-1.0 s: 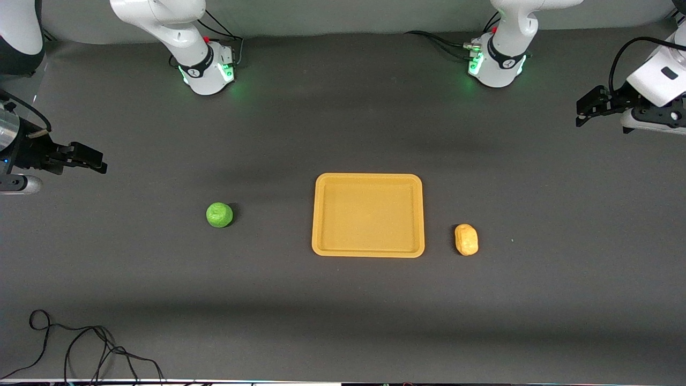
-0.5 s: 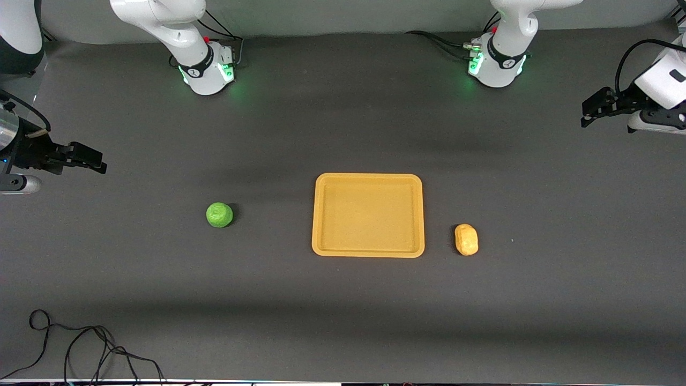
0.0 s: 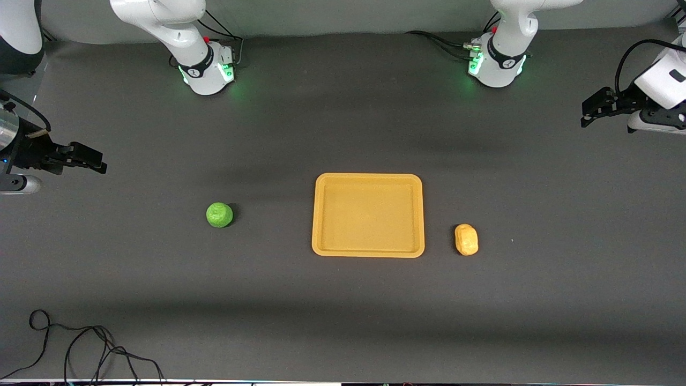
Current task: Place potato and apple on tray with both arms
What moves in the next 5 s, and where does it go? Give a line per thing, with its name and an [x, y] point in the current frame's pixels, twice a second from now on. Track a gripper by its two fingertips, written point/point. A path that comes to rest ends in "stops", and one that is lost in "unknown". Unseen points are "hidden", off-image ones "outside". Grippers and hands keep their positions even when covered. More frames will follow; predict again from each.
yellow potato: [466, 239] [466, 239] [466, 239] [466, 239] [466, 239] [465, 239] [456, 237] [430, 225] [410, 215] stops
robot's left gripper: [584, 124]/[627, 129] [577, 127]/[620, 132] [549, 164]/[585, 170] [489, 217]/[520, 218] [465, 235]/[493, 235] [453, 238]/[481, 239] [452, 238]/[468, 238] [420, 226]/[437, 224] [397, 213]/[414, 212] [392, 217]/[420, 215] [461, 196]/[498, 194]
robot's right gripper: [64, 171]/[104, 170] [65, 171]/[105, 170] [64, 172]/[104, 171] [69, 178]/[109, 176] [115, 180]/[155, 176] [131, 171]/[169, 168] [143, 178]/[179, 175] [171, 194]/[203, 191] [192, 213]/[221, 210] [204, 221]/[231, 218] [209, 219]/[229, 218]

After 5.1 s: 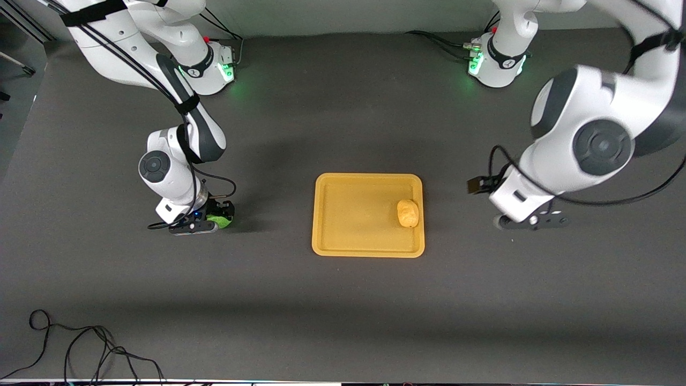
green apple: [220, 214] [188, 203] [226, 187] [331, 173] [368, 192] [369, 208] [367, 210] stops
robot's left gripper: [477, 190]/[516, 188] [546, 163]/[590, 166] [561, 153]/[604, 158] [576, 145]/[620, 150] [573, 147]/[617, 153] [578, 146]/[622, 153] [578, 148]/[622, 156] [579, 154]/[623, 159] [580, 160]/[624, 165] stops
robot's right gripper: [209, 220]/[229, 218] [177, 208]/[201, 206] [211, 188]/[239, 187] [331, 170]/[356, 174] [354, 196]/[376, 200] [355, 212]/[375, 216] [351, 212]/[379, 217] [320, 172]/[356, 180] [221, 167]/[262, 172] [108, 170]/[150, 170] [69, 167]/[109, 169]

